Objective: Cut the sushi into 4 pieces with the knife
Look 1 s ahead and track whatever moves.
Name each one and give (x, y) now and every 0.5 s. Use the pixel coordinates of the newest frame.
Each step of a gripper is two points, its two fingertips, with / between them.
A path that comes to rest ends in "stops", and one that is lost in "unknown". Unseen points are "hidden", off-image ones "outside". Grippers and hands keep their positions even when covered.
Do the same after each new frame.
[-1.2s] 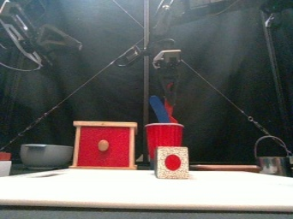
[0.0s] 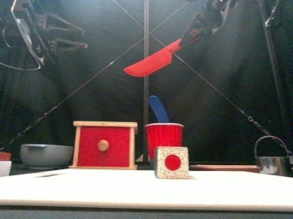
red plastic knife: (160, 57) (153, 52) (153, 53)
left gripper: (84, 32)/(87, 46) (105, 32)/(108, 51) (123, 48)/(123, 66)

